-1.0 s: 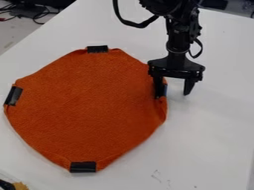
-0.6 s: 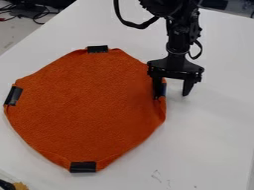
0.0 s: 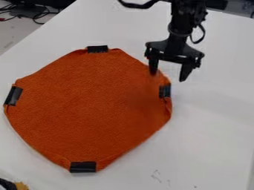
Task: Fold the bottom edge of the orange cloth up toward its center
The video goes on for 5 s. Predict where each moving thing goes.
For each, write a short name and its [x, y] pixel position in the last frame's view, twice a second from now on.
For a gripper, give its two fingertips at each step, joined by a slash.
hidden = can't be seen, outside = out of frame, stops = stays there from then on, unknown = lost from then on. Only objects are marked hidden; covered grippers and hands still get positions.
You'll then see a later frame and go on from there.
orange cloth: [88, 106] [88, 106] [88, 106] [88, 106] [88, 106] [88, 106] [89, 104] [91, 101] [92, 95] [92, 88] [92, 86]
black robot gripper: [153, 75]/[181, 81] [111, 86]/[145, 87] [93, 115]/[129, 111] [82, 149]/[118, 140] [70, 183]/[108, 169] [73, 183]/[107, 170] [80, 168]/[106, 160] [88, 150]/[105, 146] [94, 120]/[103, 119] [96, 93]/[105, 94] [92, 90]/[115, 91]

